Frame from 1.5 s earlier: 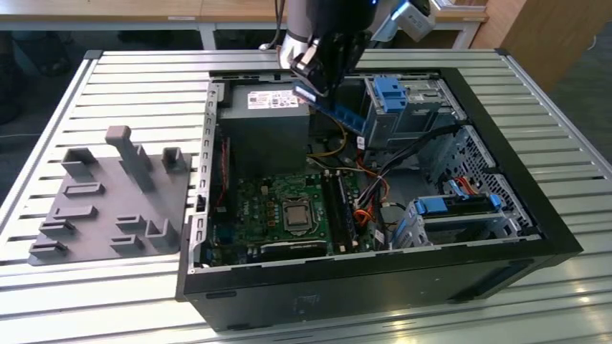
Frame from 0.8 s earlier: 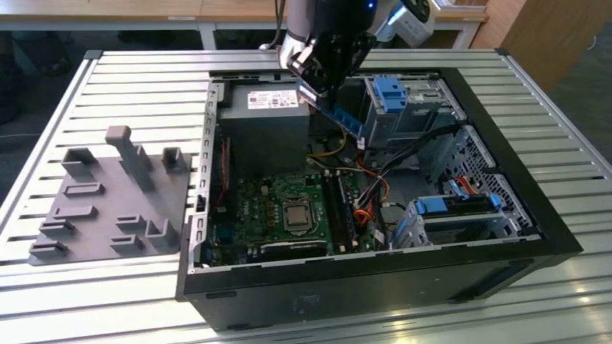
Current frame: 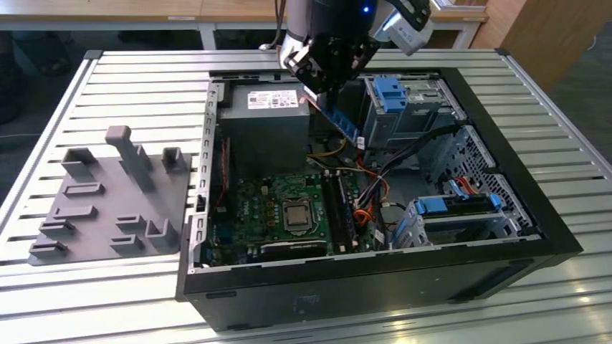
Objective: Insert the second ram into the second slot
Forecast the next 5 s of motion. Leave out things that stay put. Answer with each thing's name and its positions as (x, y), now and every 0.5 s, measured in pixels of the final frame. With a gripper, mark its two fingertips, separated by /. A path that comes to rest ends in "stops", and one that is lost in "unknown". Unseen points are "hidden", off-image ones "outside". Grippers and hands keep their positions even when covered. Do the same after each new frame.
blue RAM stick: (330, 113) (330, 116) (331, 118) (331, 121) (331, 126) (331, 130) (332, 135) (332, 140) (332, 146) (333, 152) (333, 158)
gripper: (329, 107)/(327, 107) (330, 108)/(327, 109) (330, 110)/(328, 110) (330, 111)/(328, 112) (331, 112)/(328, 113) (331, 115)/(328, 115) (332, 122)/(329, 122) (333, 129)/(330, 130) (332, 135)/(330, 135) (334, 139)/(331, 139) (334, 146)/(332, 146)

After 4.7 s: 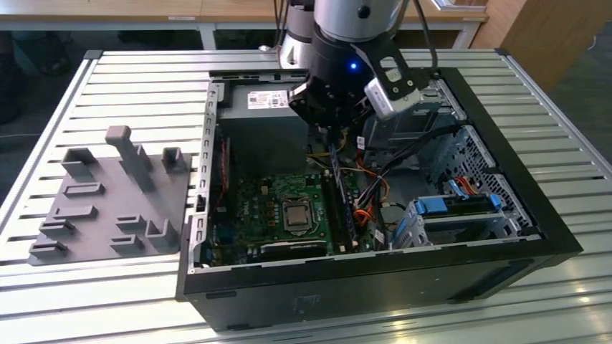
blue RAM stick: (333, 154) (333, 160) (334, 166) (335, 172) (335, 176) (335, 180) (336, 185) (336, 188) (336, 192) (336, 195) (337, 197)
gripper: (334, 142)/(332, 142) (334, 149)/(331, 149) (333, 154)/(331, 154) (333, 162)/(331, 162) (333, 166)/(330, 167) (334, 170)/(331, 170) (334, 174)/(331, 174) (334, 178)/(332, 178) (334, 181)/(332, 181) (334, 183)/(332, 184) (335, 188)/(332, 188)

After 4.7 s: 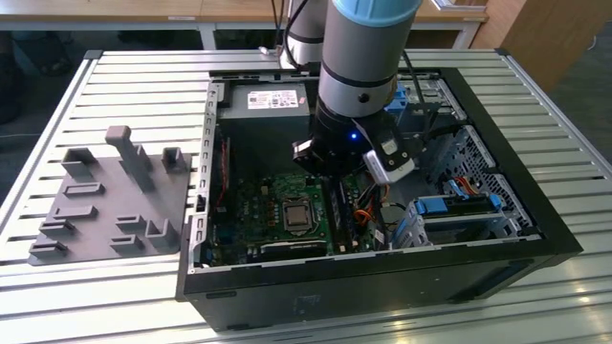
blue RAM stick: (337, 196) (337, 198) (337, 200) (337, 202) (338, 204) (338, 205) (339, 206) stops
gripper: (335, 186)/(332, 186) (335, 189)/(333, 189) (336, 192)/(334, 192) (336, 194)/(334, 194) (336, 195)/(334, 195) (337, 195)/(335, 195) stops

